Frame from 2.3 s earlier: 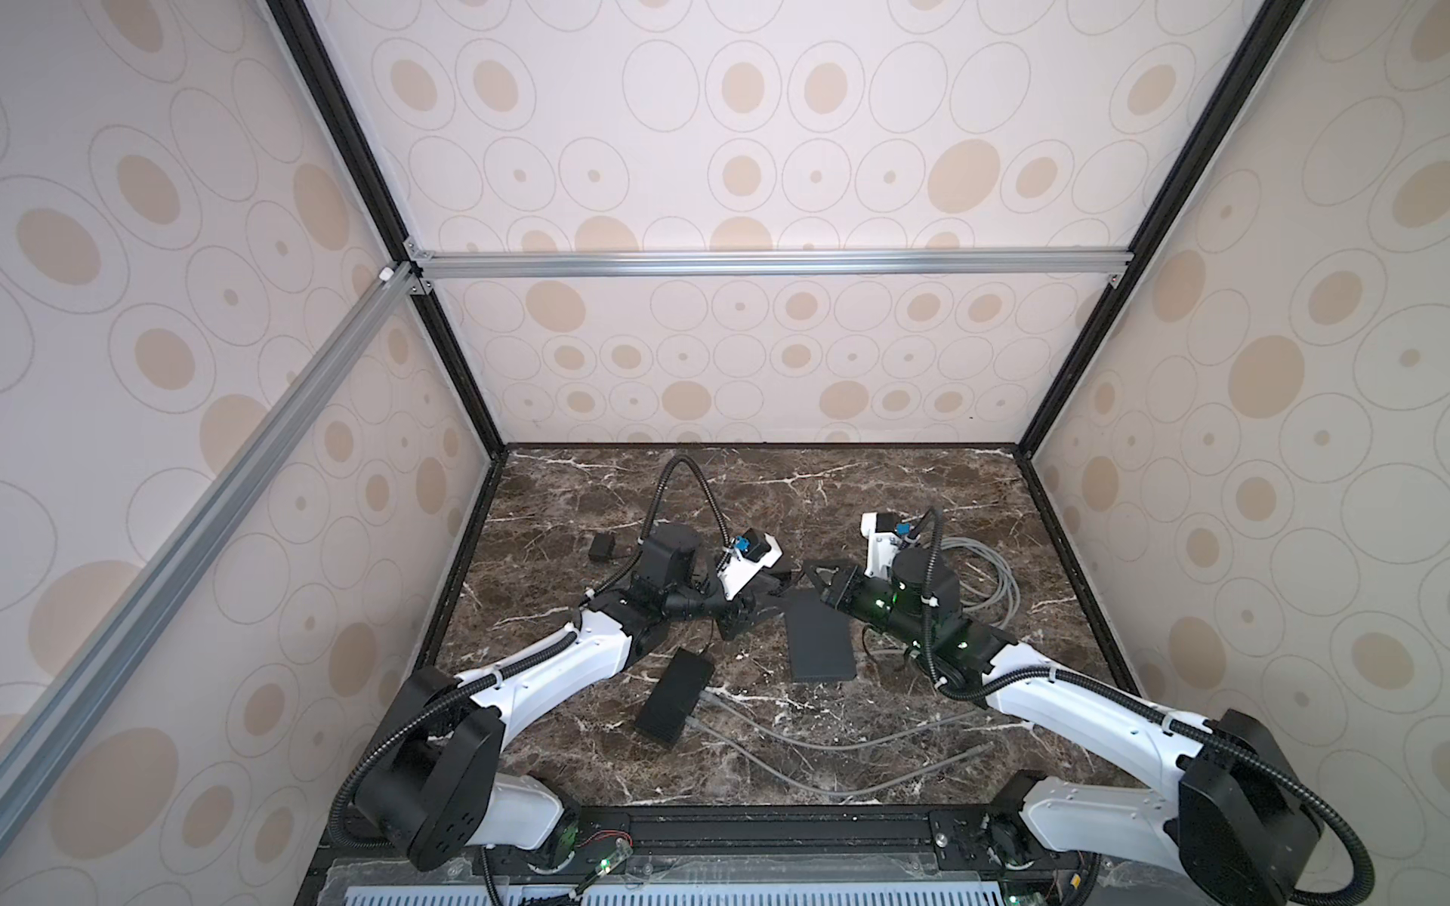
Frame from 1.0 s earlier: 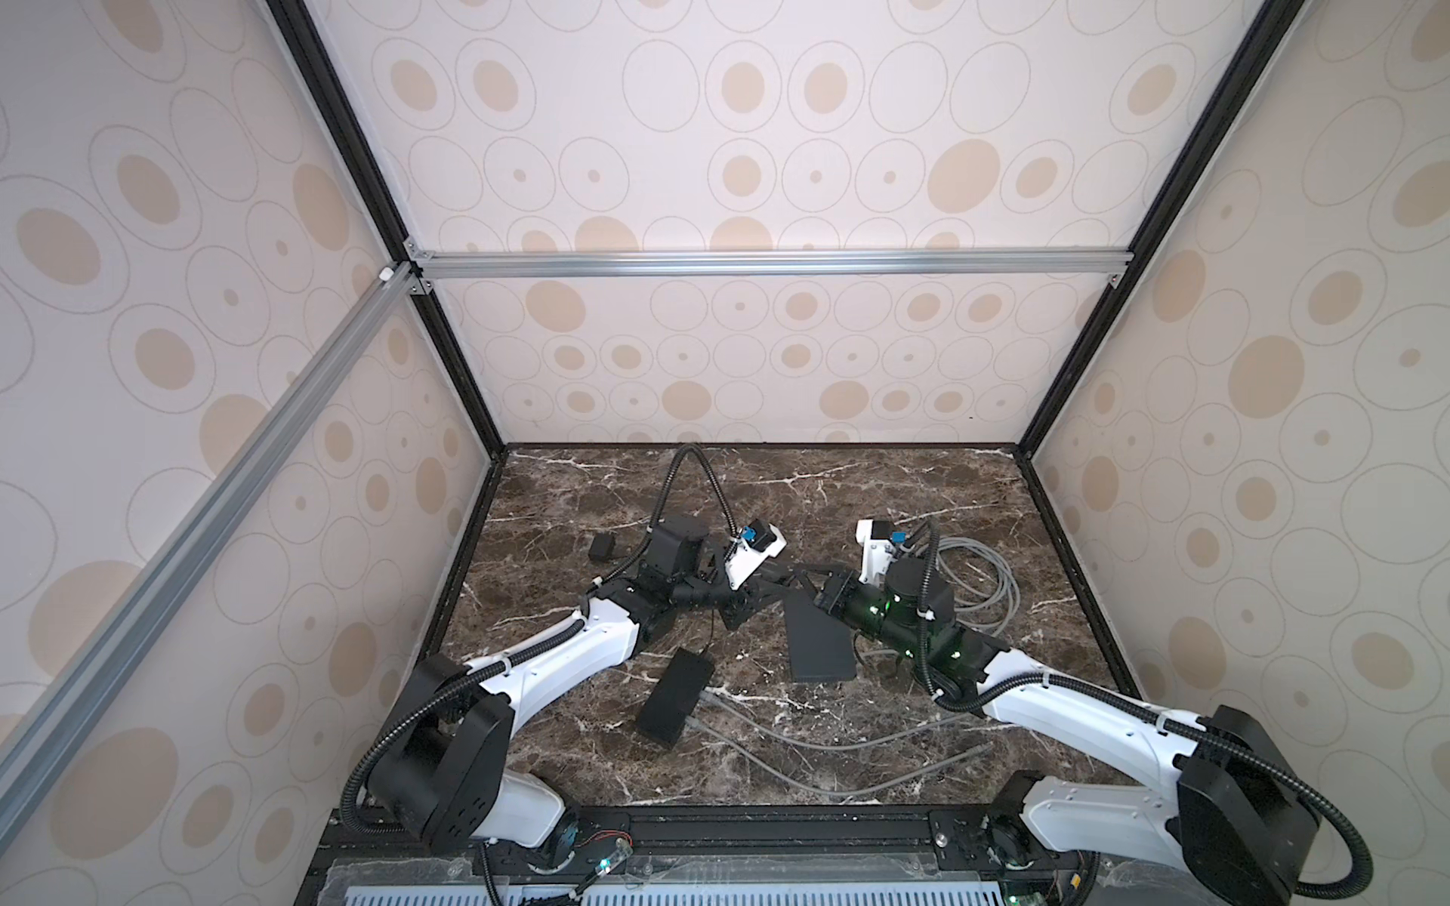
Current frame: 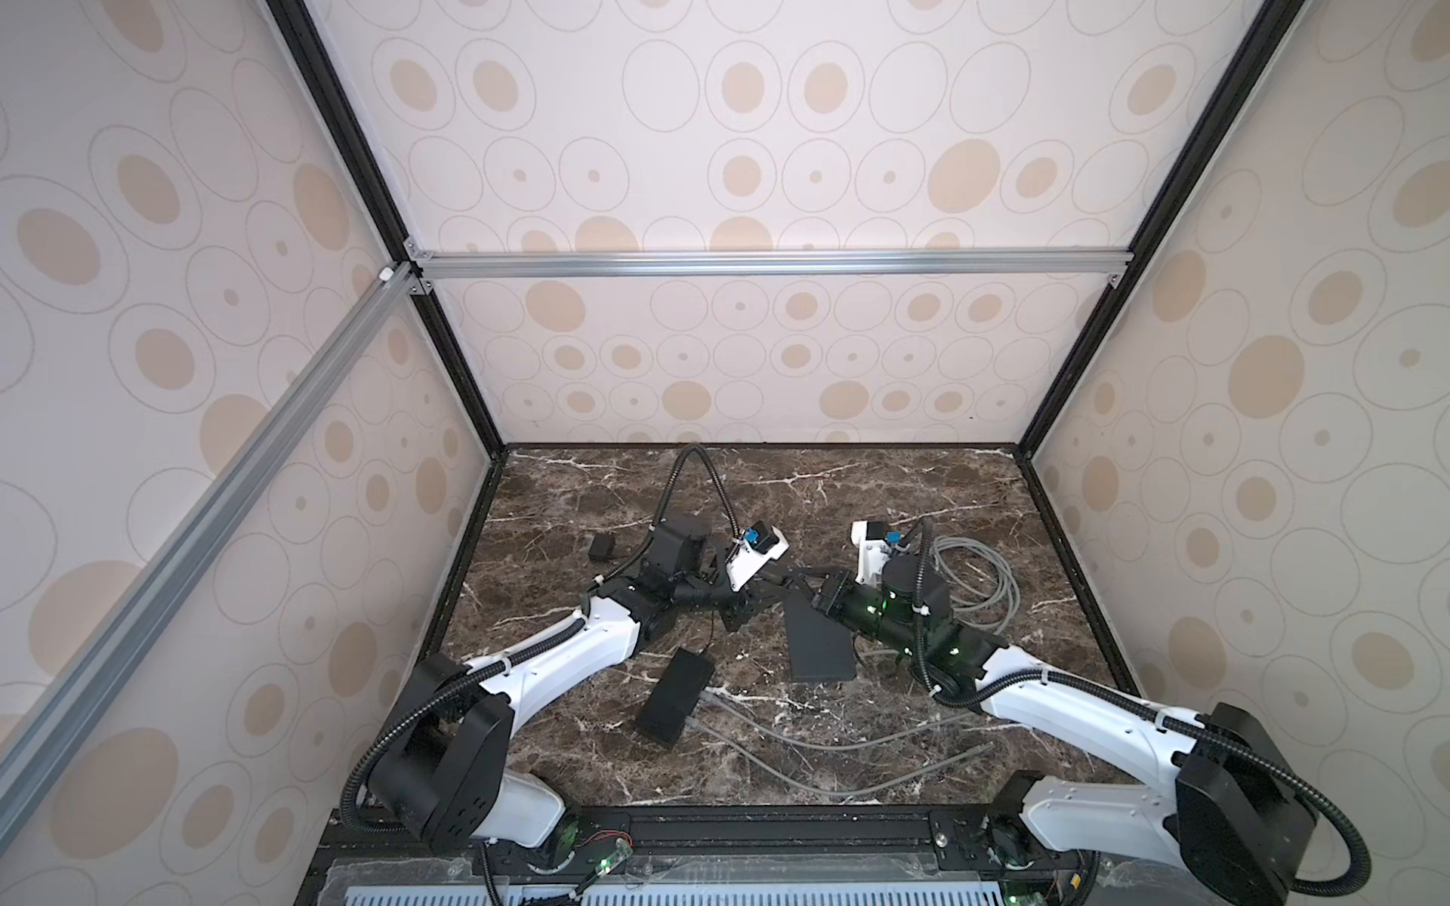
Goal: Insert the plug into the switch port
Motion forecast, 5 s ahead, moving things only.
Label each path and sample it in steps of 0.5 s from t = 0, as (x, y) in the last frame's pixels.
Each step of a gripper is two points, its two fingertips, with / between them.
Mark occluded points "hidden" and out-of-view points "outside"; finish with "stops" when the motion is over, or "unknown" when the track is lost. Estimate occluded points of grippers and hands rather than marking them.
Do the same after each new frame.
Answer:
black power adapter: (773, 575) (773, 575) (773, 575) (773, 575) (773, 575) (762, 578) (749, 582) stops
left gripper: (779, 602)/(795, 582) (779, 605)/(794, 583) (779, 607)/(793, 584) (779, 607)/(793, 584) (776, 605)/(789, 584) (757, 616)/(770, 596) (734, 630)/(748, 611) (716, 644)/(731, 627) (709, 650)/(726, 635) (706, 648)/(725, 633) (714, 633)/(738, 617)
right gripper: (804, 598)/(797, 578) (804, 595)/(799, 575) (804, 593)/(800, 573) (802, 595)/(796, 575) (827, 598)/(826, 572) (840, 611)/(839, 584) (848, 626)/(846, 601) (842, 642)/(839, 621) (828, 646)/(823, 621) stops

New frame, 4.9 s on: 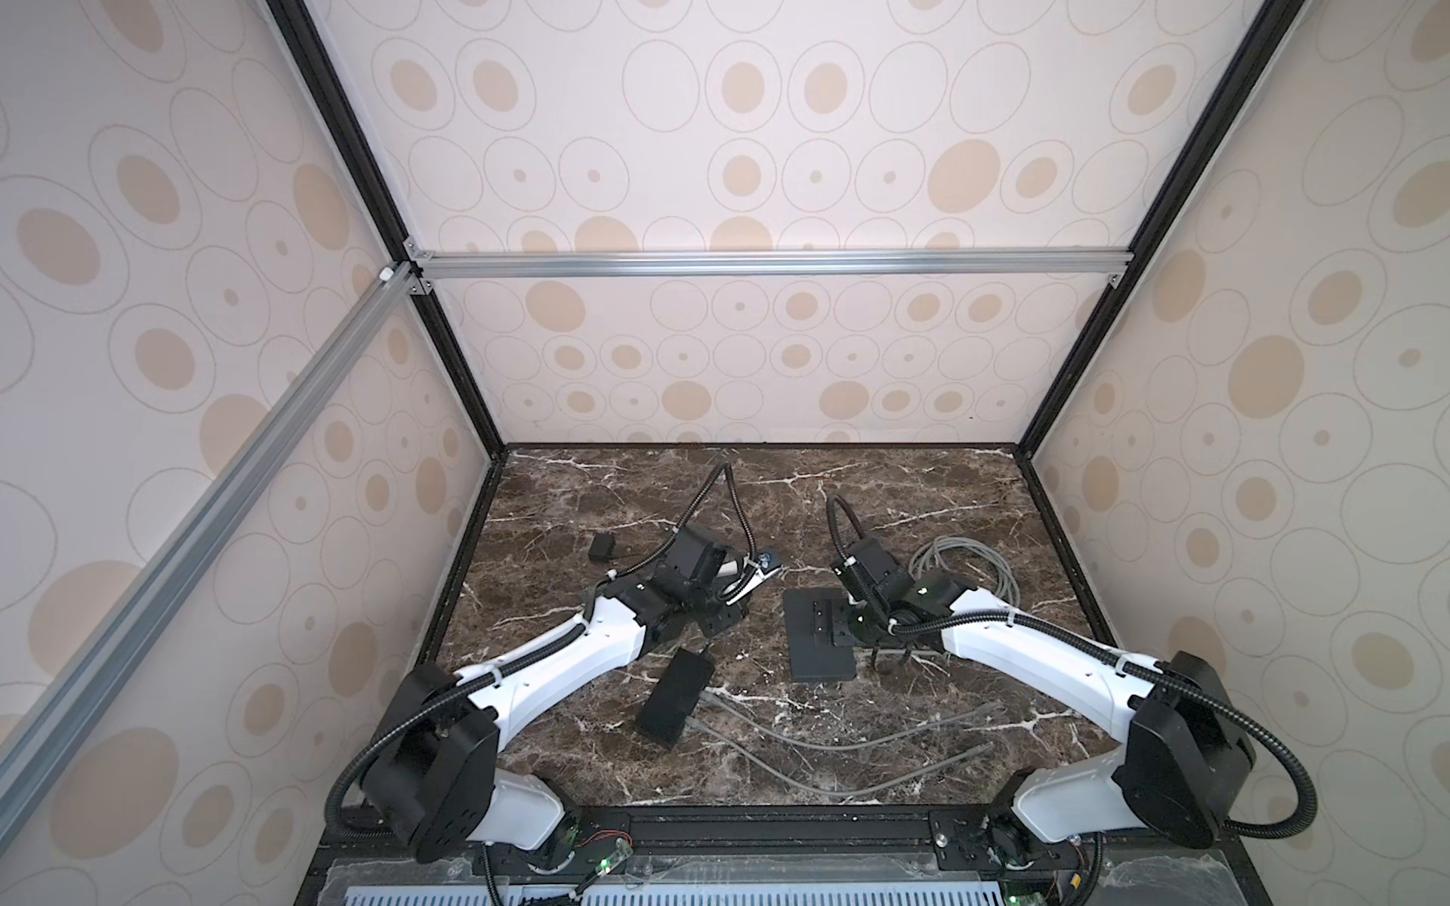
left gripper: (716, 634)/(739, 618) (709, 630)/(736, 612) (703, 626)/(732, 609) (708, 636)/(734, 622) (721, 662)/(747, 650) (741, 685)/(770, 674) (761, 687)/(795, 678) (766, 687)/(799, 678) (769, 683)/(802, 675) stops
right gripper: (825, 636)/(820, 607) (816, 659)/(807, 630) (801, 649)/(793, 624) (823, 641)/(813, 616) (840, 636)/(831, 609) (853, 634)/(846, 605) (861, 634)/(855, 606) (864, 634)/(860, 607) stops

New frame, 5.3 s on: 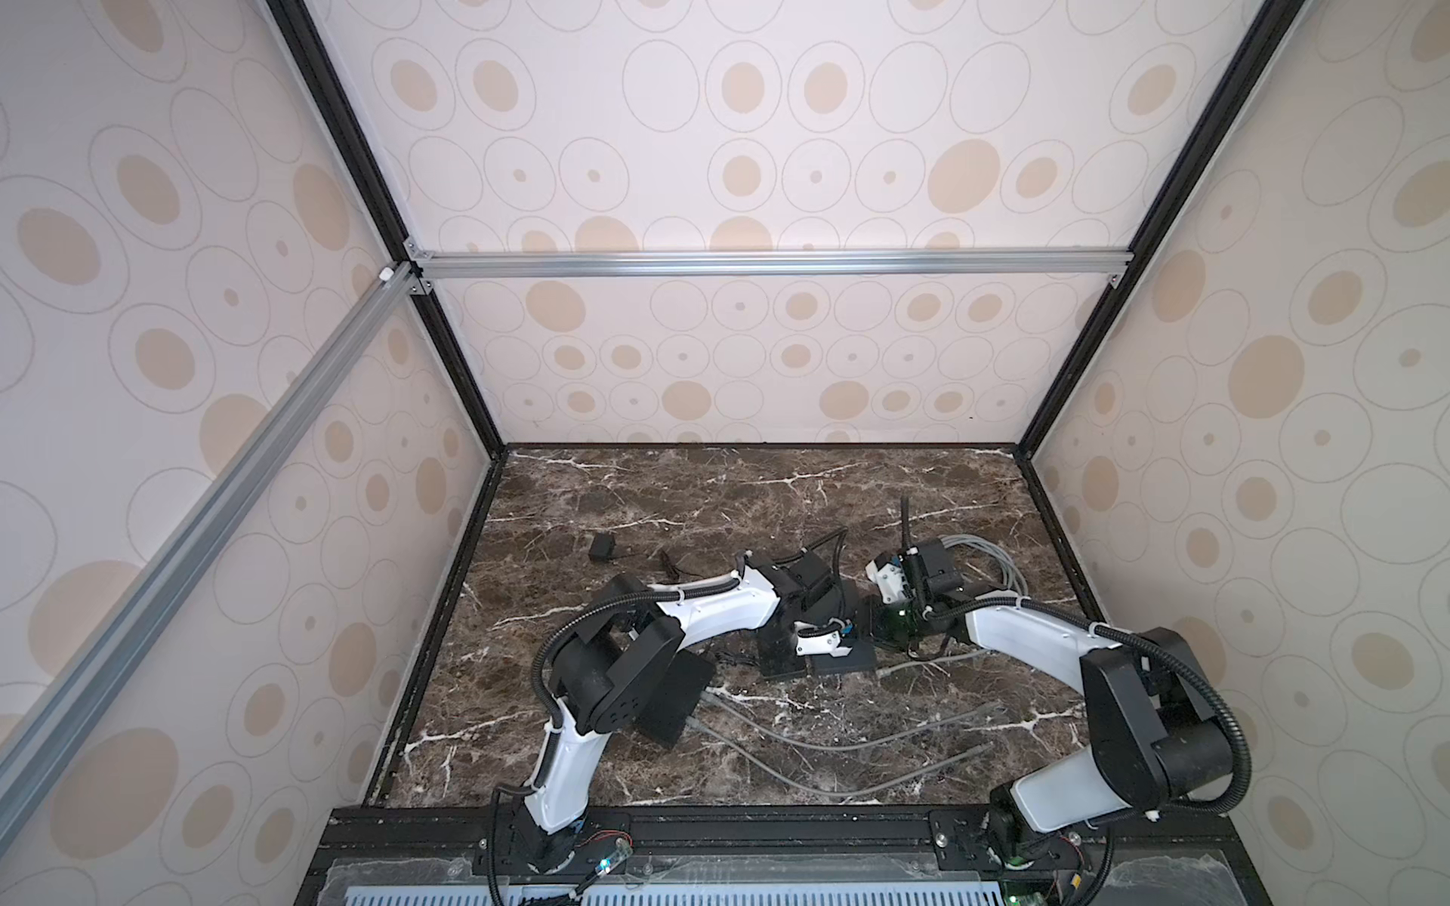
left gripper: (768, 677)/(804, 673) (772, 675)/(808, 669) (776, 675)/(816, 670) (778, 675)/(818, 670) (779, 675)/(818, 670) (779, 675)/(818, 670) (778, 674)/(816, 669) (777, 673)/(814, 669) (776, 673)/(812, 667) (771, 673)/(804, 664) (772, 651)/(801, 640)
right gripper: (872, 641)/(868, 614) (870, 643)/(866, 616) (875, 645)/(871, 620) (877, 643)/(872, 618) (877, 639)/(871, 614) (876, 637)/(870, 612) (875, 638)/(869, 614) (873, 638)/(868, 615) (871, 644)/(868, 622) (869, 658)/(865, 635) (847, 663)/(846, 641)

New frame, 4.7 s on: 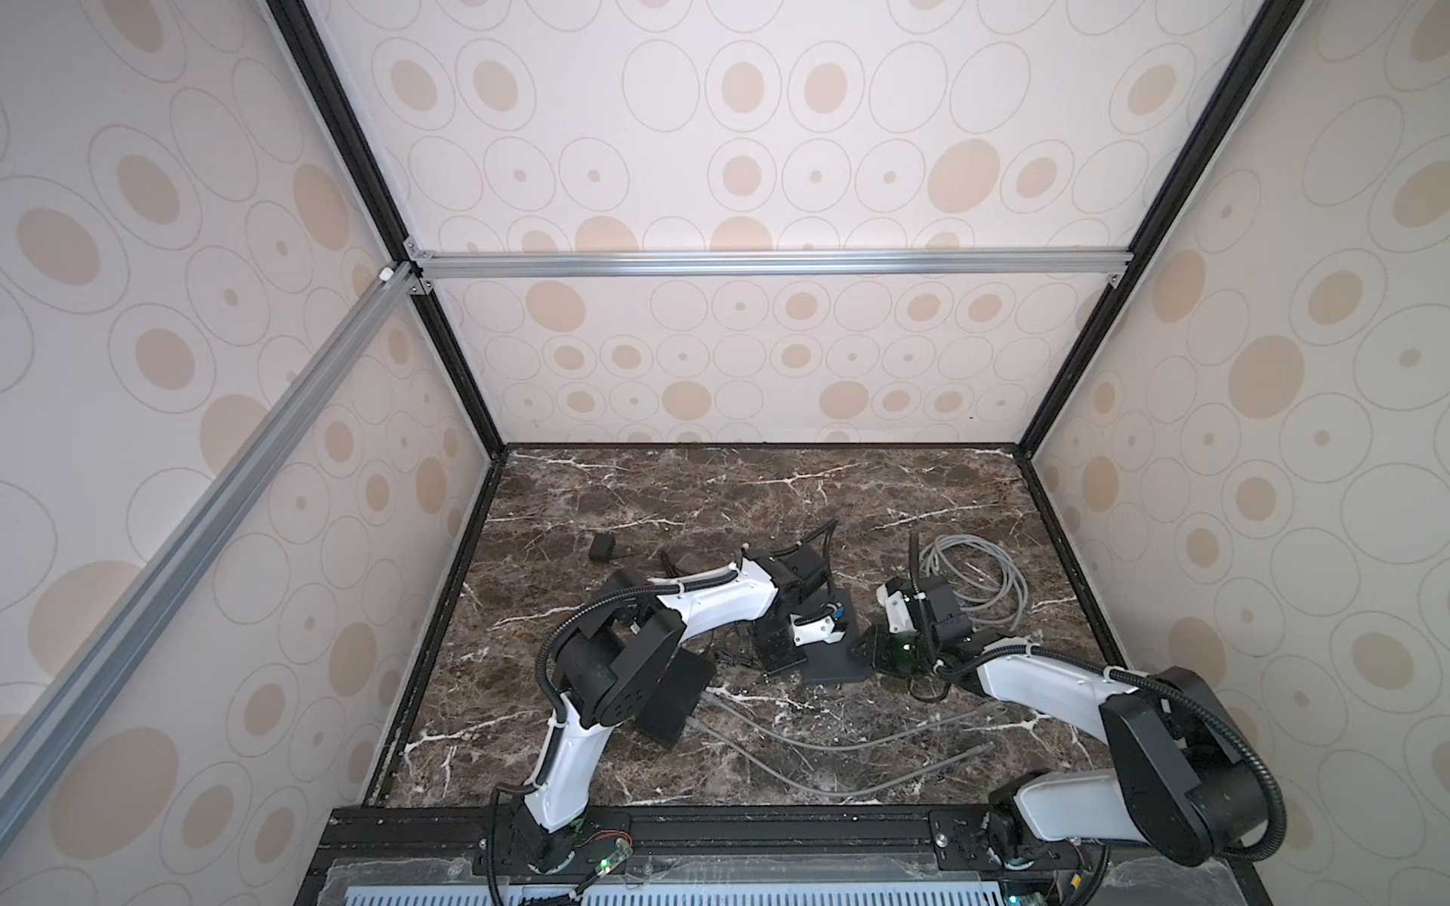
dark grey network switch: (831, 634) (834, 605) (836, 582) (836, 582) (836, 582) (836, 582) (836, 582) (834, 582) (832, 582) (823, 584) (807, 587)
black cable plug: (745, 659) (749, 639) (752, 623) (752, 623) (752, 623) (750, 617) (739, 596) hidden hidden hidden hidden
black power adapter: hidden hidden (736, 582) (735, 581) (734, 580) hidden hidden hidden hidden (711, 532) (711, 532)
left gripper: (768, 673)/(800, 664) (774, 636)/(802, 625) (778, 607)/(803, 593) (773, 607)/(797, 593) (757, 609)/(779, 594) (730, 603)/(750, 588) (728, 573)/(746, 561) (754, 581)/(772, 567) (780, 590)/(798, 574) (791, 607)/(806, 588) (777, 633)/(789, 613)
right gripper: (868, 664)/(863, 641) (832, 662)/(834, 641) (811, 657)/(817, 637) (845, 637)/(849, 617) (863, 624)/(866, 605) (858, 621)/(863, 603) (856, 612)/(861, 594) (853, 605)/(858, 588) (849, 598)/(856, 581) (838, 601)/(844, 582) (822, 622)/(827, 602)

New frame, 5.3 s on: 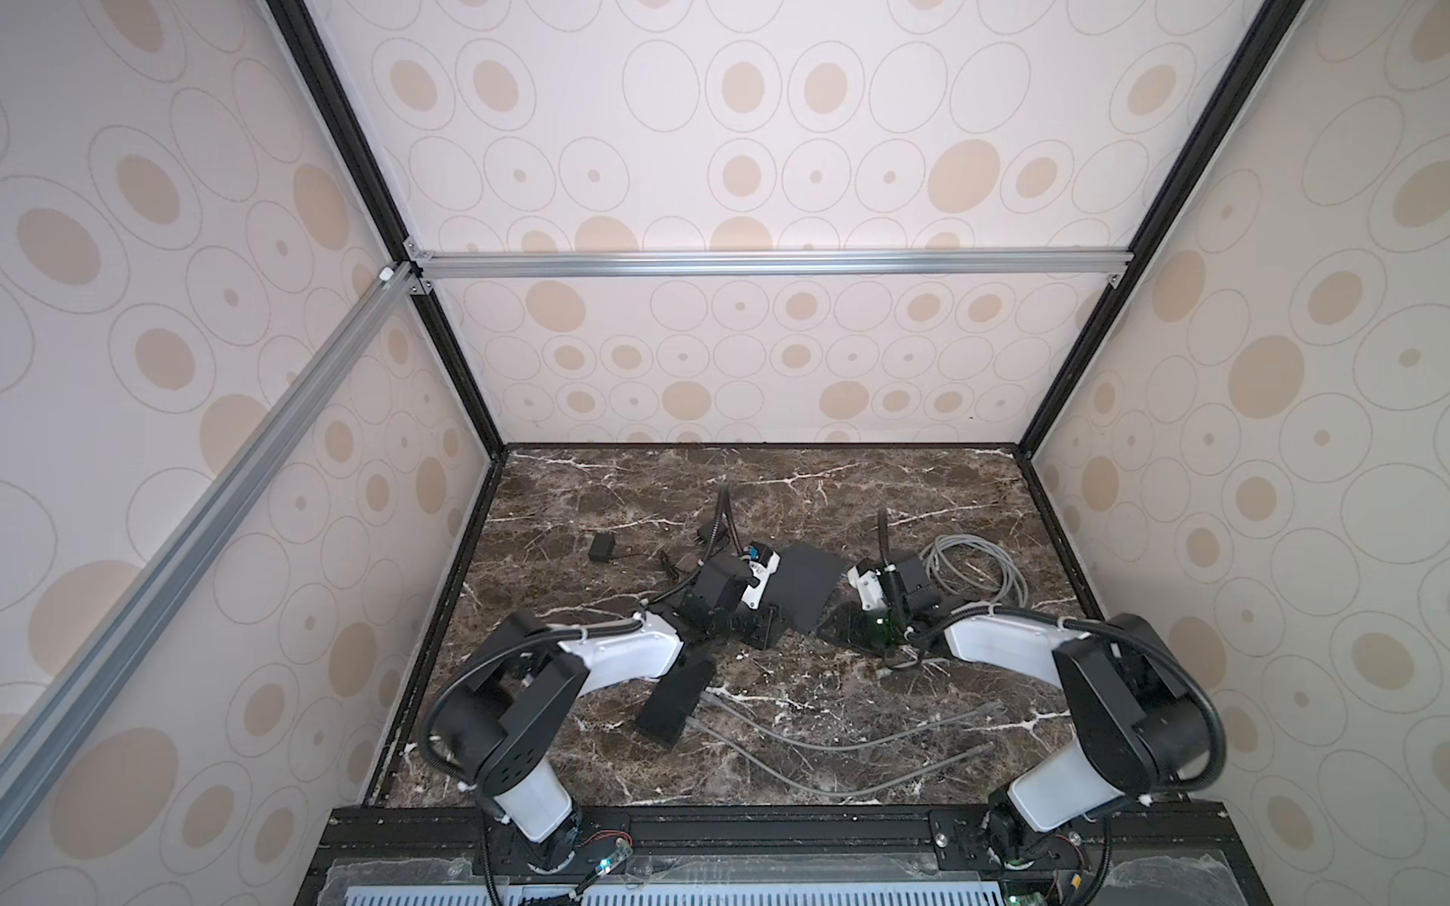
left gripper: (766, 646)/(779, 625) (732, 691)/(745, 652) (709, 691)/(734, 641) (699, 693)/(720, 640) (690, 695)/(705, 639) (680, 698)/(691, 639) (684, 700)/(697, 641) stops
right gripper: (818, 639)/(825, 621) (884, 673)/(884, 646) (904, 670)/(904, 641) (890, 655)/(893, 629) (877, 639)/(881, 617) (863, 623)/(870, 605) (875, 635)/(864, 611) (903, 678)/(887, 660) (903, 673)/(878, 666) (915, 681)/(890, 675) (914, 678)/(890, 673)

